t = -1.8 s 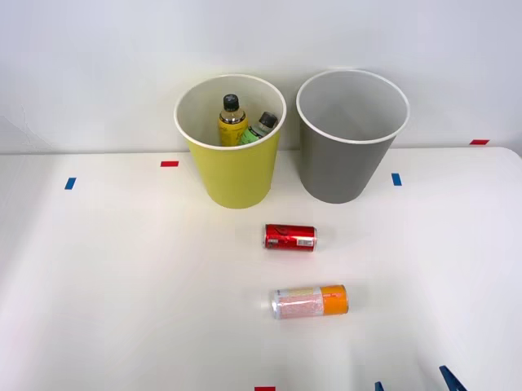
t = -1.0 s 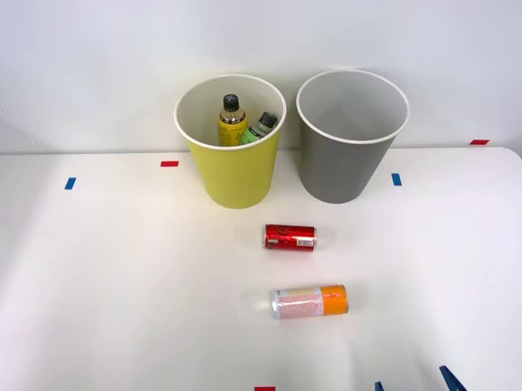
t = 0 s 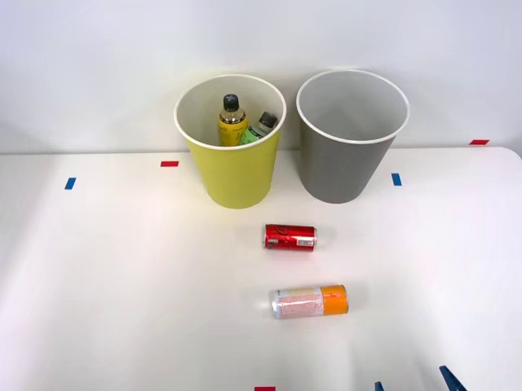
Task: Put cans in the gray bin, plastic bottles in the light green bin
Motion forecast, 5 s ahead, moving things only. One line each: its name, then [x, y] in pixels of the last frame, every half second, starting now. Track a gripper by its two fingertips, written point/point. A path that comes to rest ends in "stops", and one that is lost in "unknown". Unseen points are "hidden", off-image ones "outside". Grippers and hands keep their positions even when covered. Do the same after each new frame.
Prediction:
robot's right gripper: [381, 387]/[441, 371] [381, 387]/[441, 371] [381, 387]/[441, 371] [381, 387]/[441, 371] [389, 373]/[446, 350] [391, 364]/[440, 324] [372, 352]/[418, 309] [358, 341]/[402, 303] [344, 338]/[384, 297] [339, 339]/[368, 284] [333, 335]/[357, 278]

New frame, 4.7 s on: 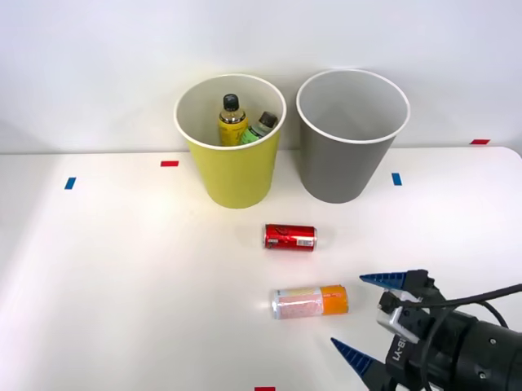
robot's right gripper: [335, 340]/[362, 283] [335, 335]/[358, 279] [335, 353]/[362, 298] [316, 335]/[335, 277] [307, 336]/[316, 274] [304, 346]/[306, 283] [308, 344]/[309, 284] [308, 344]/[307, 285] [302, 340]/[302, 283] [294, 336]/[294, 281] [297, 333]/[296, 279]

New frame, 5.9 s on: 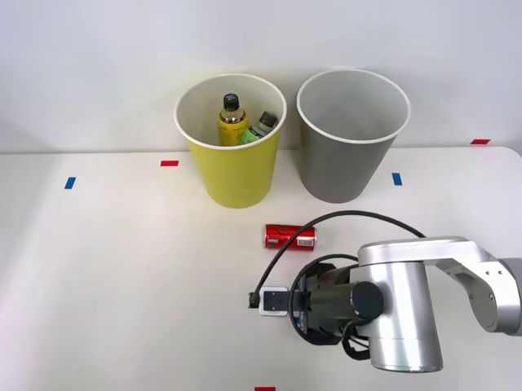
pink and orange can: [312, 300] [310, 281] [308, 263] [342, 212] [383, 158] [410, 101] [389, 59] hidden hidden hidden hidden
robot's right gripper: [297, 304]/[297, 304] [302, 294]/[302, 294] [303, 259]/[303, 259] [335, 209]/[336, 208] [380, 142]/[381, 142] [408, 81]/[409, 81] [388, 39]/[389, 39] [363, 46]/[364, 46] [352, 51]/[371, 47] [327, 60]/[381, 46] [332, 74]/[386, 55]

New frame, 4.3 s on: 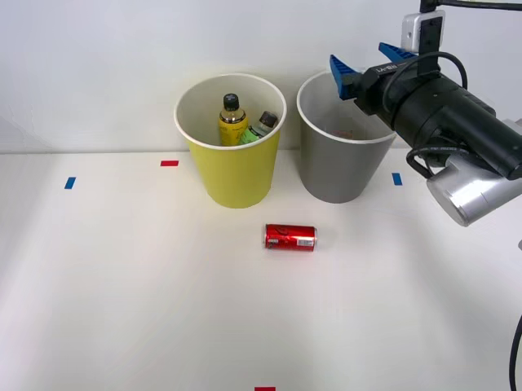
robot's right gripper: [337, 58]/[379, 47] [325, 63]/[379, 47] [355, 102]/[409, 81] [401, 155]/[456, 142] [411, 188]/[465, 188] [400, 217]/[461, 211] [399, 240]/[459, 230] [384, 258]/[441, 246] [368, 291]/[422, 271] [364, 321]/[420, 294] [378, 360]/[439, 344]

